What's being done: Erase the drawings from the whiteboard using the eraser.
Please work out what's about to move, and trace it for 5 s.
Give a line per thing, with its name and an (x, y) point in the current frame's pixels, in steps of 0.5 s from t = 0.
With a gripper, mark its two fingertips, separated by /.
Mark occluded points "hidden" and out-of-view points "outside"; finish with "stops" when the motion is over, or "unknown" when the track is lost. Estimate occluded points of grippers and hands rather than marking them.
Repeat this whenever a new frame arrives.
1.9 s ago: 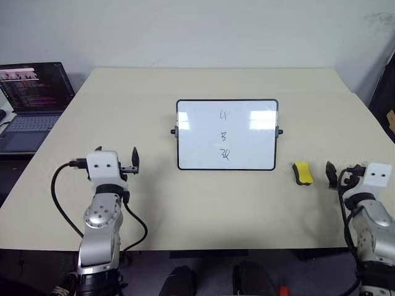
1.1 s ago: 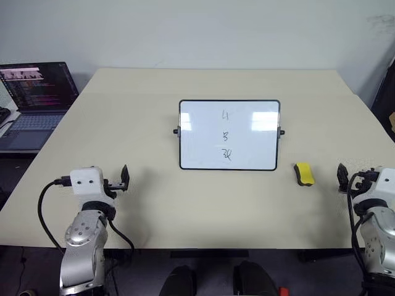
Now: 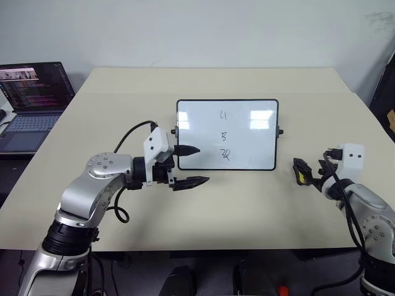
yellow and black eraser: (302, 173) (302, 173) (304, 173) (284, 169) (265, 165) (241, 136) (229, 108) (219, 120) (224, 114) (228, 115) (241, 158)
left gripper: (201, 150)/(210, 178) (207, 157)/(214, 186) (204, 158)/(212, 188) (190, 151)/(203, 176) (177, 143)/(194, 163) (171, 131)/(190, 150) (175, 119)/(195, 137) (179, 119)/(199, 137) (180, 121)/(200, 139) (177, 132)/(197, 150) (173, 146)/(192, 162)
right gripper: (294, 158)/(319, 160) (289, 168)/(309, 162) (294, 165)/(307, 163) (272, 163)/(285, 159) (251, 162)/(264, 155) (229, 134)/(241, 125) (220, 108)/(233, 99) (211, 121)/(221, 112) (216, 115)/(226, 105) (216, 112)/(229, 105) (228, 158)/(238, 148)

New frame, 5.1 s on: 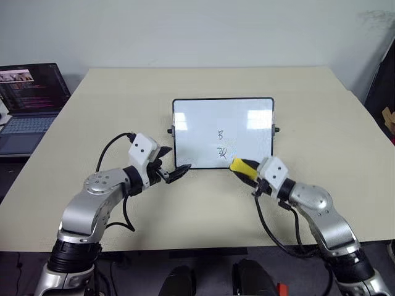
yellow and black eraser: (244, 169) (239, 163) (228, 131) (225, 139) (233, 135) (249, 159) (259, 181) (237, 150) (229, 150) (225, 162) (226, 160)
left gripper: (172, 149)/(191, 165) (175, 149)/(194, 166) (178, 146)/(197, 163) (178, 145)/(197, 163) (177, 146)/(196, 163) (175, 152)/(193, 170) (173, 160)/(190, 178) (176, 161)/(192, 180) stops
right gripper: (231, 170)/(241, 159) (229, 165)/(236, 153) (219, 133)/(227, 121) (218, 142)/(224, 130) (226, 137)/(233, 126) (240, 161)/(247, 149) (249, 184)/(257, 171) (227, 151)/(235, 140) (220, 152)/(225, 140) (217, 166)/(220, 153) (219, 164)/(221, 151)

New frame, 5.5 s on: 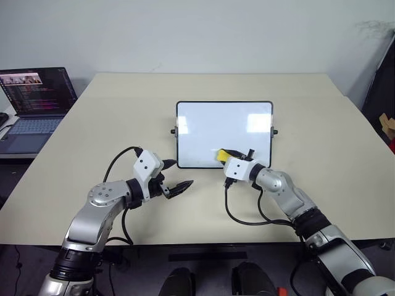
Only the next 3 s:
yellow and black eraser: (227, 158) (239, 164) (270, 162) (297, 165) (312, 168) hidden hidden
left gripper: (177, 162)/(194, 181) (181, 159)/(197, 178) (202, 154)/(215, 177) (231, 162)/(238, 190) (251, 166)/(255, 197) (200, 157)/(215, 178) (136, 146)/(165, 153)
right gripper: (220, 162)/(222, 149) (232, 167)/(235, 155) (260, 162)/(270, 152) (288, 162)/(300, 156) (304, 161)/(317, 159) (284, 163)/(306, 157) (267, 162)/(293, 154)

